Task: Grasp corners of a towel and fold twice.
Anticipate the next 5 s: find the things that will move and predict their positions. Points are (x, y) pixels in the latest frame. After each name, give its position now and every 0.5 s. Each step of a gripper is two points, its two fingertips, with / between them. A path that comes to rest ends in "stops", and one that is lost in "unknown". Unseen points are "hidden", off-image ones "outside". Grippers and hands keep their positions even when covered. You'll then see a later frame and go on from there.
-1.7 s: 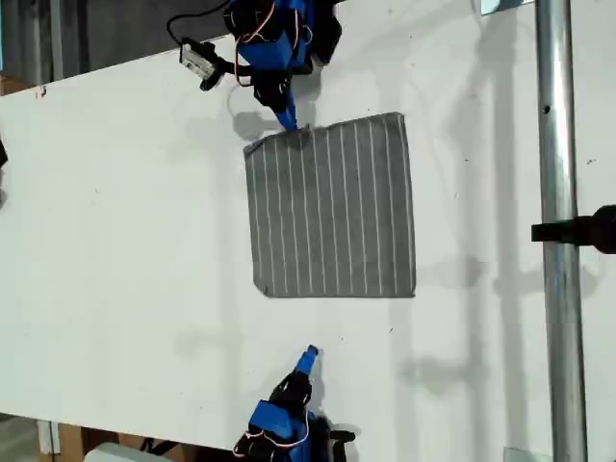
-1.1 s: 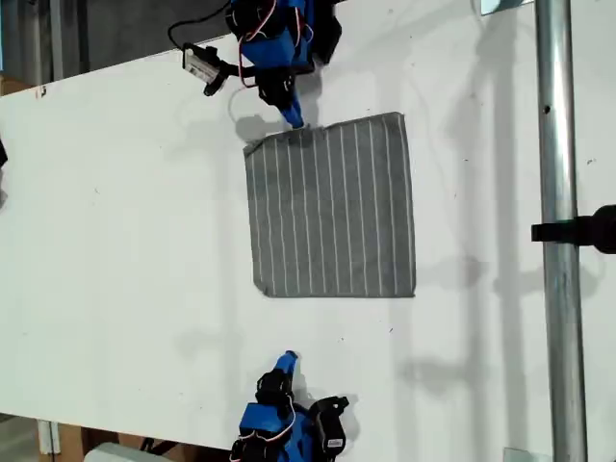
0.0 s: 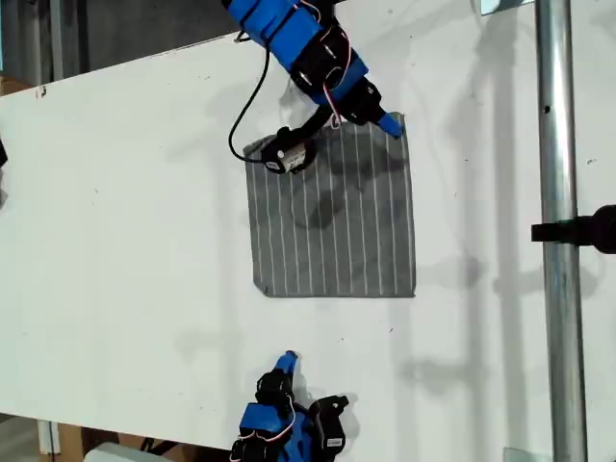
robot's left gripper: (292, 350)/(292, 350) (292, 350)/(292, 350) (292, 350)/(292, 350) (303, 356)/(303, 356) (306, 354)/(306, 354) (306, 355)/(306, 355) (306, 356)/(306, 356) (309, 352)/(309, 352) (345, 313)/(336, 325) (367, 302)/(348, 322) (381, 288)/(363, 306)
robot's right gripper: (358, 110)/(385, 132) (363, 109)/(387, 130) (359, 114)/(359, 115) (355, 128)/(355, 128) (358, 85)/(387, 109) (364, 106)/(386, 131) (368, 128)/(369, 129) stops

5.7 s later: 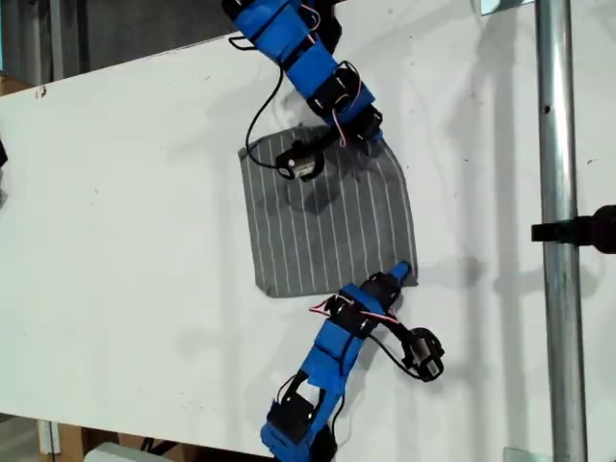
gray striped towel: (327, 210) (322, 213) (321, 220) (313, 225) (304, 229) (296, 232) (287, 232) (279, 232) stops
robot's left gripper: (396, 285)/(379, 302) (387, 300)/(384, 304) (387, 312)/(386, 313) (391, 326)/(391, 327) (335, 308)/(335, 308) (256, 294)/(256, 295) (263, 299)/(263, 299) (279, 306)/(277, 311) (265, 336)/(257, 364) (288, 351)/(284, 363) (291, 351)/(288, 360)
robot's right gripper: (367, 131)/(367, 131) (368, 132)/(368, 132) (372, 140)/(372, 141) (393, 160)/(393, 160) (322, 167)/(322, 167) (252, 163)/(252, 164) (265, 160)/(265, 160) (282, 152)/(286, 158) (272, 123)/(275, 137) (279, 126)/(278, 156) (285, 142)/(281, 175)

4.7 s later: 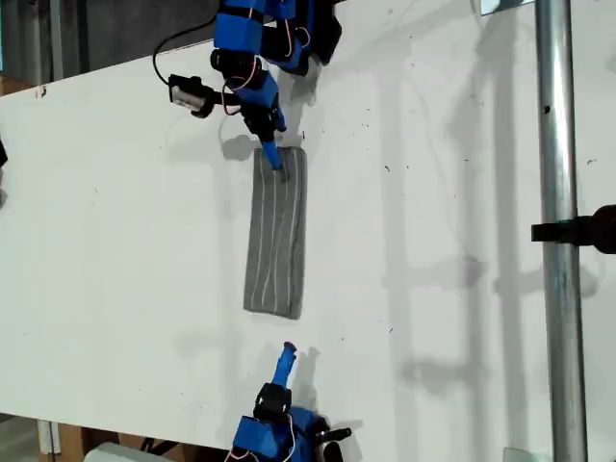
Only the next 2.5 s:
gray striped towel: (276, 232) (276, 234) (284, 198) (289, 181) (286, 204) (287, 206)
robot's right gripper: (281, 128)/(277, 159) (287, 166)/(284, 192) (287, 128)/(287, 129) (282, 164)/(282, 165) (272, 199)/(271, 210) (251, 177)/(250, 183)

